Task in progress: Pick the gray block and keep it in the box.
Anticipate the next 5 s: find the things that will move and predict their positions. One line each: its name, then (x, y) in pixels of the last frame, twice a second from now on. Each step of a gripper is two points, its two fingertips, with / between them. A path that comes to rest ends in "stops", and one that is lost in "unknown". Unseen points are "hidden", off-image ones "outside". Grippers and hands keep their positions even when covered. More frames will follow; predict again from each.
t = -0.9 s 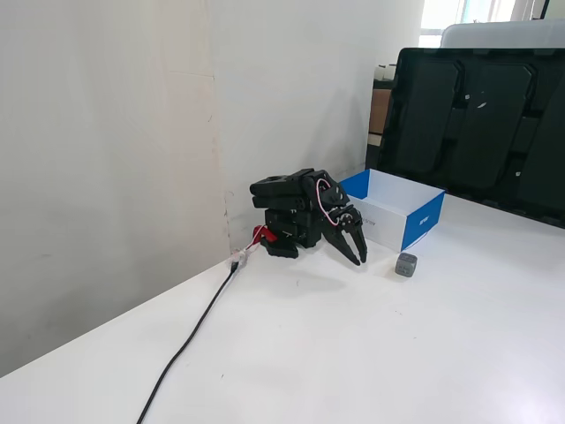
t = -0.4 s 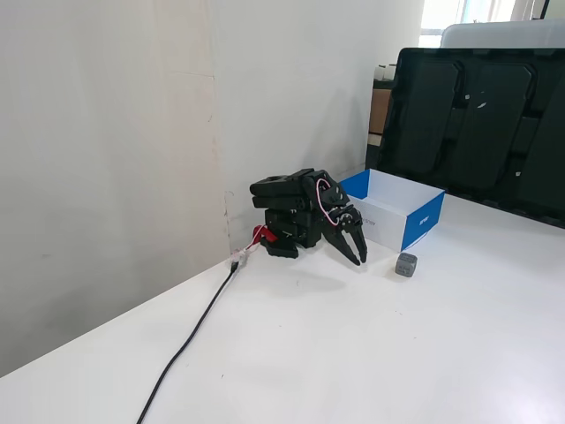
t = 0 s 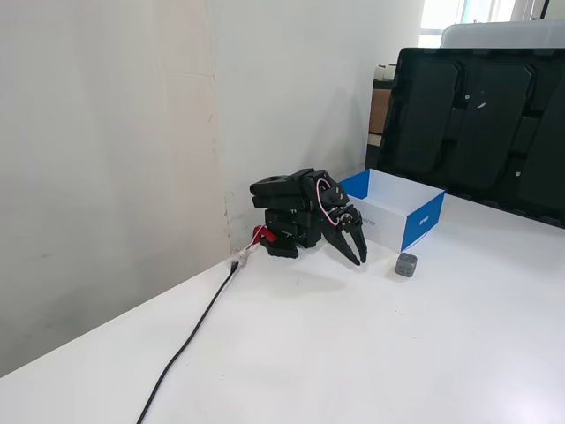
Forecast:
gray block: (406, 265) (406, 265) (406, 265) (406, 265) (406, 264) (405, 263) (402, 249) (397, 226) (394, 209) (402, 216) (402, 216)
black gripper: (359, 265)/(365, 262) (371, 249)/(375, 246) (378, 214)/(383, 210) (376, 235)/(410, 233) (384, 248)/(412, 249) (392, 261)/(414, 264) (392, 245)/(413, 245) (386, 211)/(411, 203) (383, 184)/(407, 172) (389, 189)/(395, 186) (378, 228)/(383, 224)

